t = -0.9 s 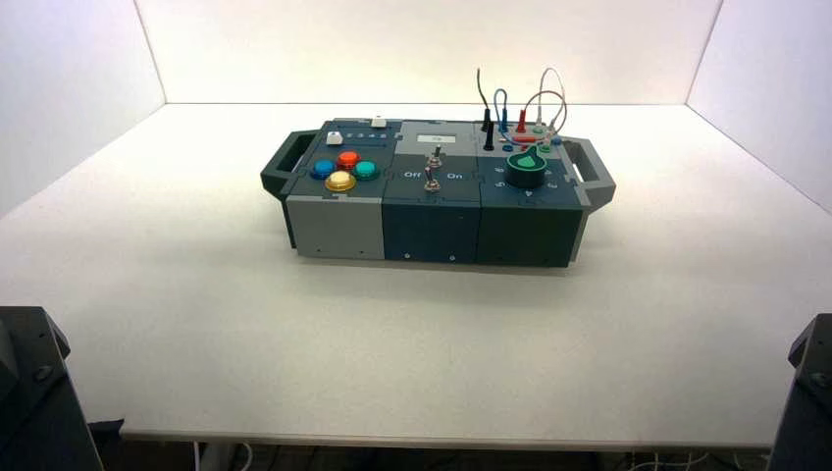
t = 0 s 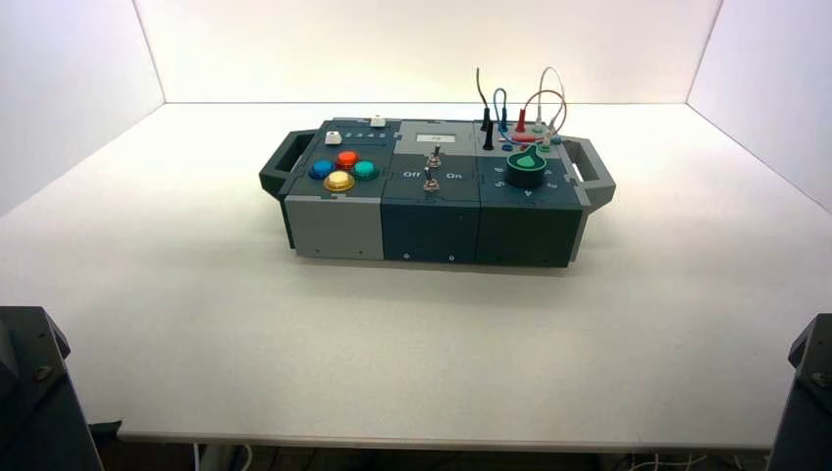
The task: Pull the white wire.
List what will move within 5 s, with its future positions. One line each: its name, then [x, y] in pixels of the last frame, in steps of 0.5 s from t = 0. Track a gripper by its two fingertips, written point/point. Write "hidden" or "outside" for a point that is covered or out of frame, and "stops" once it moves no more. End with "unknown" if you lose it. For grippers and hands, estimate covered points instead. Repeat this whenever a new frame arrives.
robot's left gripper: outside outside outside [246, 42]/[246, 42] [256, 55]/[256, 55] [257, 49]/[257, 49] [256, 43]/[256, 43] [255, 41]/[256, 41] stops
robot's right gripper: outside outside [649, 8]/[704, 20] [593, 54]/[654, 63] [556, 99]/[611, 105] [528, 114]/[580, 115] [532, 122]/[573, 121] [555, 121]/[558, 121] [561, 93]/[564, 92] [593, 96]/[596, 95] [581, 115]/[624, 105]

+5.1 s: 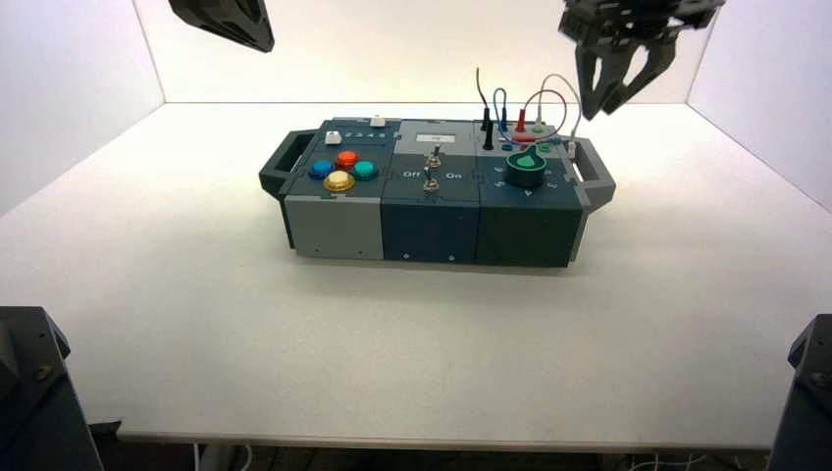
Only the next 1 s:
robot's left gripper: [255, 35]/[255, 35] [249, 17]/[249, 17] [245, 23]/[246, 23]
robot's right gripper: [583, 109]/[628, 99] [602, 54]/[656, 45] [614, 82]/[669, 73]

